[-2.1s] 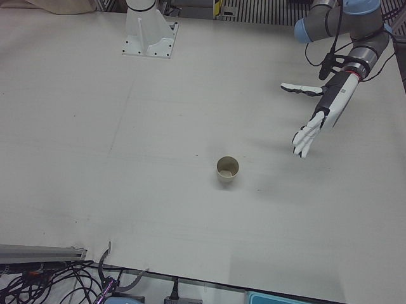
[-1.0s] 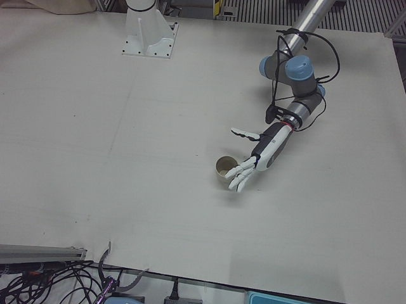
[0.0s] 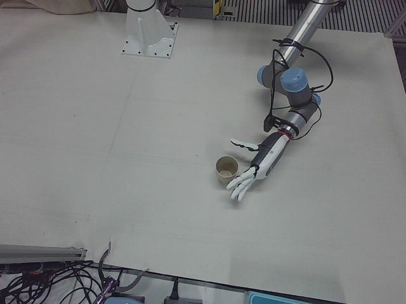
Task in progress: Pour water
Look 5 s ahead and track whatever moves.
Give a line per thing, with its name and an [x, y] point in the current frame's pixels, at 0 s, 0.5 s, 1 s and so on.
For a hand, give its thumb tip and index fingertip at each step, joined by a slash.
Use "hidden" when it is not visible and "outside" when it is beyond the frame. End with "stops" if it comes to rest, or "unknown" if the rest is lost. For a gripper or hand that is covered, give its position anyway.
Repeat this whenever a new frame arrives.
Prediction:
white five-fingered robot hand: [230, 141]/[226, 188] [226, 145]/[223, 192] [222, 149]/[219, 195] [217, 151]/[215, 188] [213, 151]/[212, 176] [212, 153]/[212, 172] [212, 156]/[212, 173] [212, 158]/[213, 173] [213, 158]/[214, 173] [215, 159]/[215, 173] [217, 159]/[218, 174]

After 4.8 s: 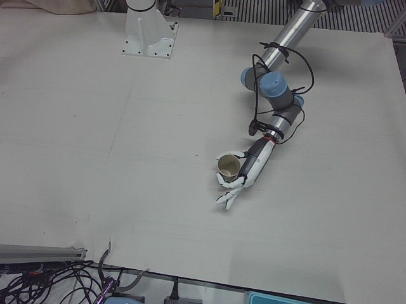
beige cup: [228, 168] [229, 167] [230, 167] [229, 167] [223, 165] [177, 151] [135, 137] [105, 125] [80, 114] [78, 111] [75, 108]
white five-fingered robot hand: [216, 159]/[218, 174] [217, 159]/[218, 174] [218, 159]/[219, 174] [217, 159]/[218, 173] [211, 156]/[211, 171] [168, 140]/[164, 156] [130, 125]/[121, 141] [100, 113]/[89, 129] [77, 102]/[63, 118] [73, 98]/[59, 114] [70, 94]/[55, 110]

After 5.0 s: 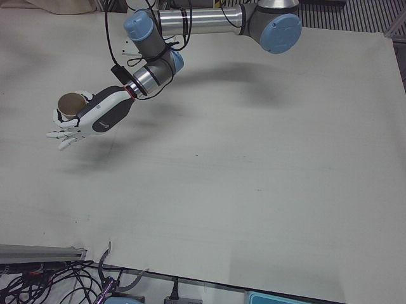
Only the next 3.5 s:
beige cup: [75, 108] [123, 126] [170, 145] [197, 155] [215, 161] [234, 167] [240, 169] [243, 170]
white five-fingered robot hand: [70, 94]/[55, 110] [115, 112]/[105, 129] [161, 131]/[154, 149] [187, 142]/[183, 160] [205, 150]/[203, 166] [223, 157]/[222, 172] [231, 157]/[230, 184] [234, 152]/[232, 198]

